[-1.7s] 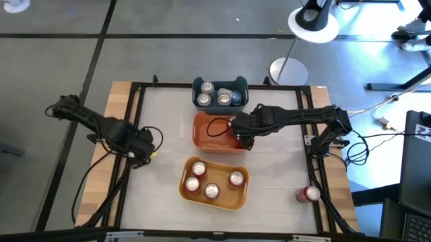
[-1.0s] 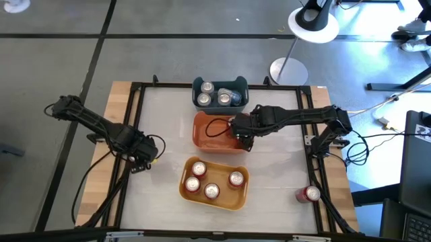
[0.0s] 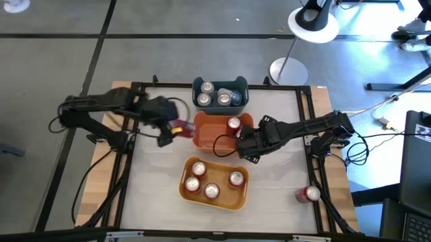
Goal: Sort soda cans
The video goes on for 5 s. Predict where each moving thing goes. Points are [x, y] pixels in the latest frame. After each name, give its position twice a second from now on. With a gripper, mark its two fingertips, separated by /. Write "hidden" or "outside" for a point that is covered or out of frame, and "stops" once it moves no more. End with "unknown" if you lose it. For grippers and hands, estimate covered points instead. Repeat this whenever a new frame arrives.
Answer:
red soda can: [182, 128] [201, 126] [211, 126] stops
red soda can: [308, 194] [308, 194] [308, 194] [308, 194] [308, 194] [308, 194] [308, 194] [308, 194] [308, 194] [304, 192] [283, 179]
robot's left gripper: [173, 120]/[176, 133] [201, 113]/[202, 125] [206, 117]/[206, 129] [209, 119]/[208, 132] [206, 111]/[205, 126] [189, 111]/[191, 126] [188, 115]/[190, 130] stops
robot's right gripper: [251, 145]/[259, 130] [253, 144]/[261, 129] [253, 141]/[260, 125] [249, 144]/[256, 128] [255, 150]/[262, 134] [271, 165]/[281, 150] [299, 183]/[311, 171] [307, 199]/[320, 187] [302, 203]/[314, 193] [300, 202]/[310, 193] [295, 199]/[305, 191]

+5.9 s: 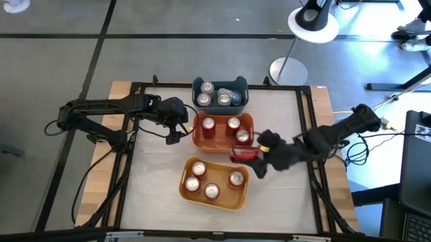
red soda can: [245, 156] [220, 136] [216, 131] [220, 136] stops
robot's left gripper: [184, 118]/[185, 134] [176, 113]/[177, 129] [173, 110]/[177, 124] [180, 113]/[185, 126] stops
robot's right gripper: [246, 161]/[253, 152] [219, 143]/[224, 132] [215, 134]/[219, 122] [223, 141]/[226, 130] [224, 145]/[226, 133] [223, 148]/[225, 135] [222, 148]/[225, 134] [220, 147]/[223, 134] [220, 148]/[223, 134] [220, 147]/[223, 132] [221, 144]/[225, 129]

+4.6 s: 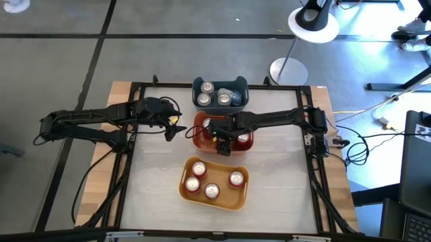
robot's left gripper: [182, 115]/[187, 128] [182, 115]/[187, 128] [182, 115]/[186, 128] [181, 120]/[185, 134] [182, 128]/[184, 142] [181, 135]/[183, 149] [178, 144]/[180, 159] [176, 146]/[180, 160] [180, 142]/[186, 155] [185, 151]/[190, 166] [187, 158]/[190, 173]
robot's right gripper: [220, 147]/[224, 132] [222, 144]/[226, 128] [225, 142]/[228, 125] [226, 146]/[228, 128] [228, 155]/[229, 137] [232, 163]/[233, 145] [233, 175]/[237, 156] [235, 183]/[242, 165] [239, 186]/[247, 169] [246, 182]/[253, 165] [248, 178]/[255, 162]

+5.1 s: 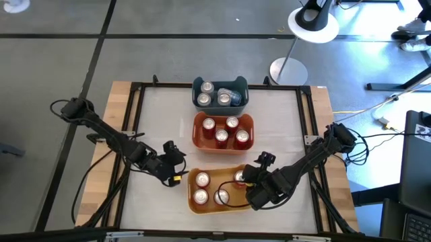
robot's left gripper: [187, 157]/[190, 172] [182, 156]/[184, 171] [183, 166]/[185, 182] [186, 157]/[189, 172] [184, 154]/[188, 169] [176, 130]/[181, 144] [180, 117]/[185, 131] [185, 109]/[190, 123] [192, 119]/[195, 133] [191, 127]/[193, 140] [188, 129]/[190, 142]
robot's right gripper: [247, 179]/[254, 162] [250, 179]/[257, 162] [256, 176]/[263, 159] [252, 181]/[259, 164] [255, 183]/[262, 166] [255, 152]/[261, 136] [260, 144]/[265, 129] [259, 136]/[265, 121] [249, 142]/[254, 127] [247, 145]/[250, 130] [247, 144]/[250, 129]

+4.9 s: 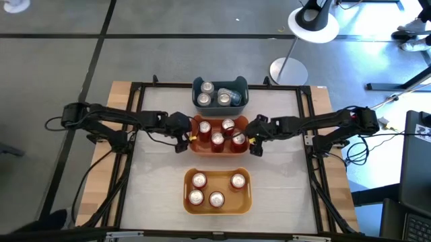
robot's left gripper: [189, 129]/[191, 143] [182, 119]/[185, 133] [178, 121]/[179, 129] [175, 125]/[175, 125] [176, 123]/[176, 123] [181, 123]/[181, 123] [180, 130]/[180, 131] [176, 133]/[176, 133] [171, 131]/[171, 131] stops
robot's right gripper: [246, 145]/[249, 130] [251, 140]/[255, 125] [246, 139]/[251, 125] [247, 140]/[248, 138] [253, 132]/[254, 131] [257, 132]/[257, 132] [260, 138]/[260, 138] [261, 136]/[261, 136] [262, 134]/[262, 134] [262, 135]/[262, 135] [263, 138]/[263, 137]

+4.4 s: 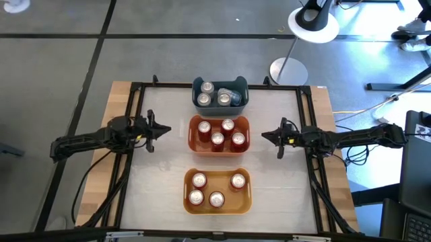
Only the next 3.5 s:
robot's right gripper: [262, 134]/[262, 134] [263, 137]/[263, 137] [263, 138]/[263, 138] [265, 131]/[265, 130] [271, 129]/[271, 128] [270, 132]/[270, 132] stops

